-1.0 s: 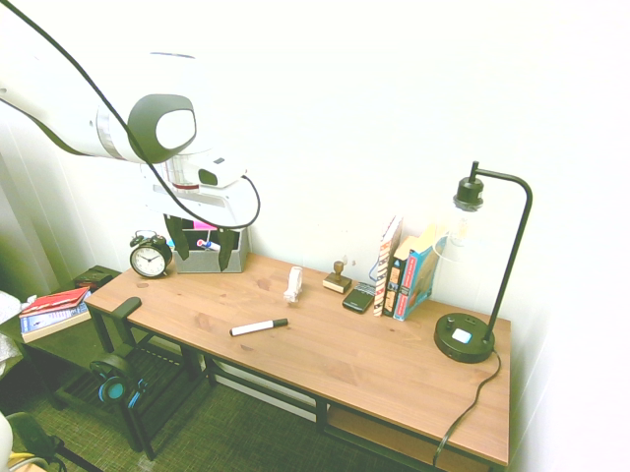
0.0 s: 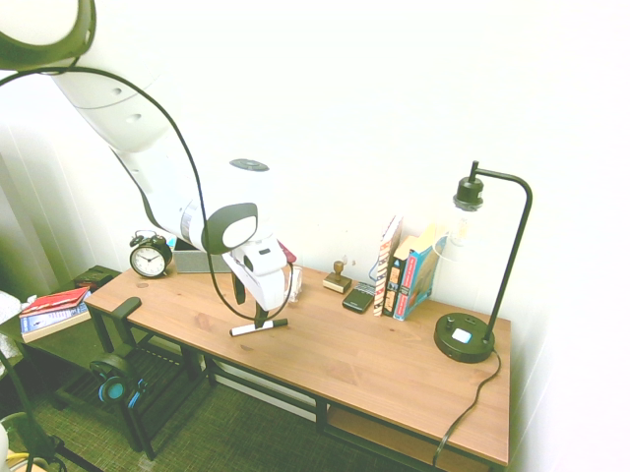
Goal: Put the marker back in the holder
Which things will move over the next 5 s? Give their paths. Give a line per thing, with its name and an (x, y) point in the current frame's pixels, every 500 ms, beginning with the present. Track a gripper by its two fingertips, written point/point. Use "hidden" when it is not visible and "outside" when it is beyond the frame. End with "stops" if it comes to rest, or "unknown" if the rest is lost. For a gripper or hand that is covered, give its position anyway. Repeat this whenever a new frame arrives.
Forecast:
white marker with black cap: (259, 326) (259, 326) (257, 325) (244, 311) (231, 297) (209, 278) (168, 246) (167, 242) (180, 247) (193, 252) (194, 253)
robot gripper: (241, 304)/(258, 329) (241, 311)/(255, 334) (239, 316)/(250, 336) (227, 306)/(236, 321) (215, 296)/(221, 305) (195, 277)/(198, 283) (157, 239)/(157, 247) (154, 229)/(155, 240) (163, 228)/(167, 242) (173, 227)/(179, 245) (179, 229)/(206, 243)

